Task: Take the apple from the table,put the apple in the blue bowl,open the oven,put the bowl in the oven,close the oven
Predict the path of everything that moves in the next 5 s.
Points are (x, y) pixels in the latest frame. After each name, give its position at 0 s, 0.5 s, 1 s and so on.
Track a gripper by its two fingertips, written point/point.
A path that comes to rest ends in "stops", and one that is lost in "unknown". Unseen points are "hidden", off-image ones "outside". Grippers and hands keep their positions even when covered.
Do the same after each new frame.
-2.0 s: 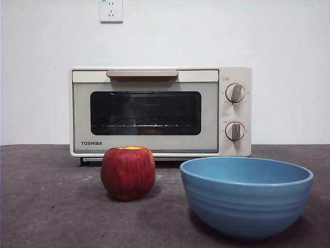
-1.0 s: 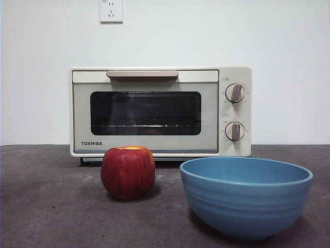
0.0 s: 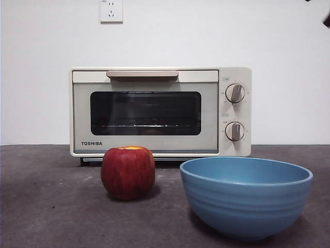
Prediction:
red apple: (128, 173) (128, 173) (128, 173) (128, 173) (128, 172) (136, 158) (199, 66) (231, 154) (234, 183) (235, 190) (235, 190)
left gripper: outside outside outside outside outside outside outside outside outside (29, 25)/(31, 22) (96, 46)/(98, 43)
right gripper: (307, 1)/(325, 24) (260, 25)/(294, 57) (155, 67)/(196, 92) (105, 132)/(153, 139) (99, 166)/(151, 162) (108, 159)/(159, 152) (170, 65)/(224, 69) (198, 152)/(258, 146) (198, 172)/(256, 168) (262, 116)/(309, 102) (319, 111)/(329, 97)

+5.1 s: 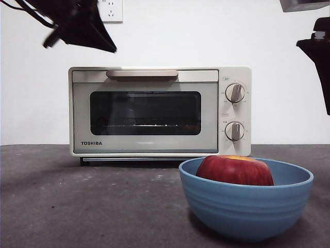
red apple: (235, 190) (235, 190) (235, 190) (235, 190) (235, 190) (236, 190) (238, 185) (216, 124) (165, 99) (159, 98) (169, 101)
blue bowl: (246, 198) (246, 198) (246, 198) (246, 198) (246, 198) (248, 198) (250, 193) (203, 134) (161, 108) (159, 106) (171, 109)
oven door with glass window: (145, 111) (145, 111) (142, 114) (136, 149) (136, 162) stops
left gripper: (114, 52)/(116, 49) (132, 72)/(136, 70) (154, 84)/(157, 81) (133, 95)/(137, 92) (82, 24)/(85, 21) (11, 28)/(15, 23) outside outside outside (0, 8)/(2, 6) (0, 8)/(2, 6)
right gripper: (329, 114)/(329, 101) (325, 114)/(329, 103) (325, 114)/(329, 104) (313, 113)/(329, 109) (290, 124)/(327, 129) (277, 175)/(319, 182) (290, 189)/(313, 187) (252, 129)/(267, 128) (195, 105)/(199, 111) (188, 103)/(189, 110) (197, 105)/(199, 111)

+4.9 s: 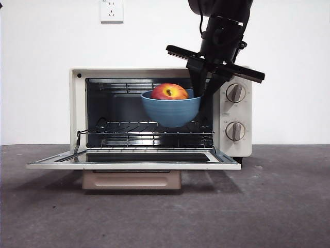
red apple: (169, 101) (169, 104) (170, 110) (170, 111) (170, 111) (170, 111) (170, 111) (170, 111) (172, 110) (173, 103) (170, 105)
oven door with glass window: (136, 162) (136, 162) (136, 162) (136, 162) (136, 162) (136, 162) (136, 162) (136, 162) (139, 160) (142, 130) (146, 112)
left gripper: (0, 8)/(2, 6) (1, 8)/(3, 5) (1, 8)/(3, 5) (2, 14)/(5, 10) (21, 27)/(25, 22) (25, 73)/(28, 69) (35, 123)/(38, 119) (46, 165)/(49, 161) (52, 175)/(55, 171) (65, 148)/(68, 145) (78, 112)/(80, 109)
right gripper: (198, 104)/(200, 110) (194, 107)/(197, 114) (188, 106)/(197, 115) (197, 87)/(209, 89) (222, 41)/(236, 43) outside outside outside outside outside outside

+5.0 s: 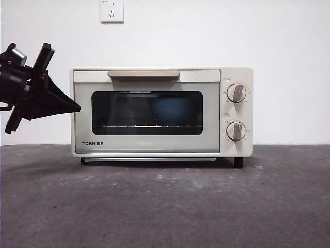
left gripper: (79, 111)/(80, 107) (76, 86)/(78, 83) (49, 28)/(52, 24) (27, 10)/(30, 5) (28, 12)/(31, 7) (28, 12)/(31, 7) outside outside outside outside outside

